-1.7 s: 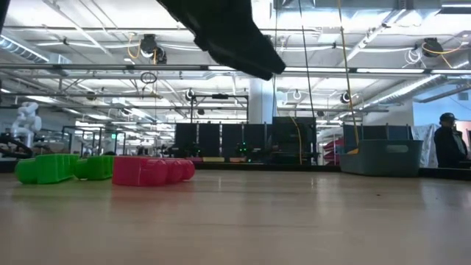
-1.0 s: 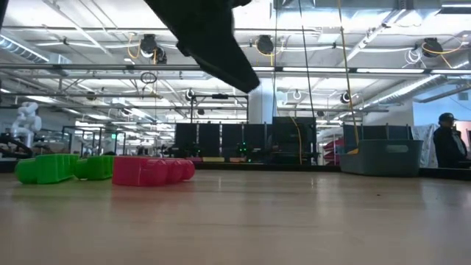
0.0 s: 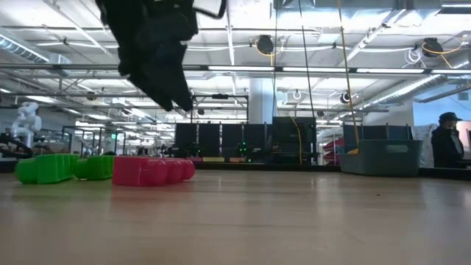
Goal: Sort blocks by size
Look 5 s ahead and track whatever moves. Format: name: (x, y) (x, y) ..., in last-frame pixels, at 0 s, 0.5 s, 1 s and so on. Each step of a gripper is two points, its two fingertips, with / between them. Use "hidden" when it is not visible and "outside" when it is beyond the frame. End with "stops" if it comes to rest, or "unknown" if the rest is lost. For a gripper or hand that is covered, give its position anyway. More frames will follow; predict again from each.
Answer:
red toy block: (153, 171) (153, 171) (151, 171) (164, 172) (269, 173) (365, 183) (415, 197) (418, 197) (419, 197) (422, 172) (456, 38)
robot's left gripper: (171, 110)/(184, 107) (163, 137)/(185, 132) (151, 160)/(176, 158) (157, 182)/(175, 184) (217, 152)/(223, 146) (265, 69)/(262, 43) (242, 105)/(240, 86) (206, 133)/(196, 122) (200, 103)/(192, 96) (171, 69)/(164, 63) (145, 42)/(140, 35)
robot's right gripper: outside outside outside outside outside outside outside/(397, 56) (404, 204)/(372, 186) (407, 214)/(379, 199) (387, 161)/(377, 162) (448, 32)/(444, 47)

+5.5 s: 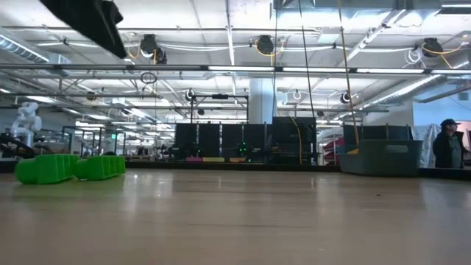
green four-stud toy block: (99, 167) (99, 167) (99, 167) (99, 167) (99, 167) (115, 166) (144, 166) (175, 169) stops
robot's left gripper: (124, 57)/(116, 50) (113, 71)/(106, 67) (105, 79)/(97, 78) (103, 117)/(116, 124) (103, 146)/(124, 149) (104, 174)/(122, 178) (156, 166)/(159, 166) (199, 150)/(199, 149) (172, 111)/(170, 105) (126, 127)/(116, 126) (113, 130)/(102, 130)
robot's right gripper: outside outside outside outside (450, 8)/(463, 26) (451, 6)/(461, 25) outside/(445, 15) (362, 19)/(359, 44) (237, 97)/(245, 104) (202, 126)/(212, 130) (181, 125)/(190, 131)

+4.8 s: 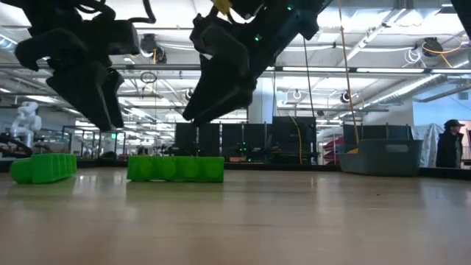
green four-stud toy block: (175, 169) (175, 168) (198, 169) (234, 170) (267, 172) (298, 168) (334, 95) (394, 26) (450, 1) hidden hidden
robot's left gripper: (120, 128)/(110, 127) (109, 130)/(98, 130) (107, 129)/(96, 129) (107, 128)/(96, 127) (106, 126)/(94, 126) (110, 124)/(99, 124) (117, 120)/(107, 119) (111, 117)/(98, 116) (112, 115)/(100, 115) (120, 115)/(110, 114) (120, 115)/(110, 114)
robot's right gripper: (184, 117)/(193, 123) (179, 160)/(187, 162) (204, 171)/(208, 169) (191, 141)/(195, 139) (224, 186)/(223, 181) (243, 186)/(244, 183) (273, 129)/(273, 131) (339, 31)/(343, 38) outside outside outside

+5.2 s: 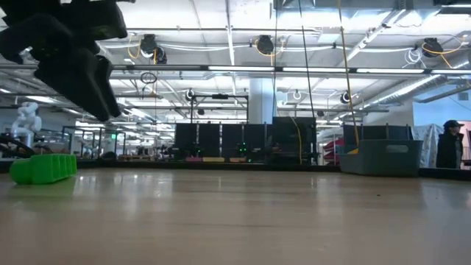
green four-stud toy block: (43, 169) (43, 169) (43, 169) (112, 140) (181, 112) (168, 132) (156, 152) (145, 170) (142, 176) (152, 176) (206, 144)
robot's left gripper: (118, 116)/(107, 116) (69, 132)/(52, 132) (36, 146)/(16, 145) (109, 174)/(96, 172) (175, 130)/(161, 119) (160, 114)/(116, 116) (168, 111)/(127, 107) (167, 118)/(129, 112) (131, 143)/(96, 137) (130, 143)/(95, 141) (136, 143)/(104, 144)
robot's right gripper: outside (400, 58)/(418, 63) (325, 37)/(340, 53) (314, 33)/(329, 50) (277, 70)/(295, 79) (223, 102)/(217, 87) (213, 107)/(203, 71) (214, 126)/(199, 98) (179, 133)/(179, 138) (171, 201)/(177, 196) (230, 156)/(233, 165)

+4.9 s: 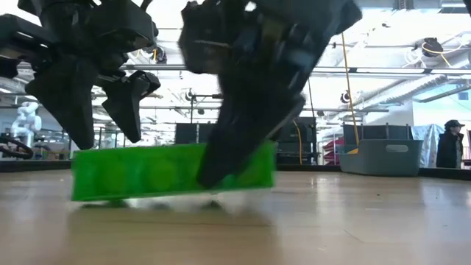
green four-stud toy block: (174, 171) (333, 73) hidden hidden hidden hidden hidden hidden hidden hidden hidden
robot's left gripper: (134, 143)/(101, 143) (150, 137)/(126, 138) (157, 131)/(136, 131) (157, 132)/(137, 131) (157, 132)/(137, 131) (158, 131)/(138, 130) (159, 130)/(140, 129) (168, 86)/(155, 77) (150, 4)/outside outside outside
robot's right gripper: (200, 183)/(205, 188) (353, 73)/(350, 90) outside outside outside outside outside outside outside outside outside/(224, 2)

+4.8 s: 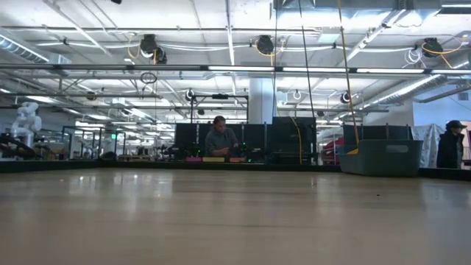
robot's left gripper: outside (170, 6)/(170, 6) (168, 42)/(168, 42) (168, 60)/(168, 60) (157, 65)/(157, 65) (138, 63)/(138, 63) (128, 63)/(128, 63) (121, 61)/(121, 61) (120, 62)/(120, 62) (121, 70)/(121, 70) (122, 69)/(122, 69)
robot's right gripper: outside (242, 2)/(242, 8) outside (331, 5)/(328, 11) (342, 23)/(339, 28) (345, 26)/(341, 31) (354, 14)/(349, 19) (362, 16)/(357, 21) (371, 16)/(365, 22) (382, 26)/(376, 32) (385, 35)/(379, 41)

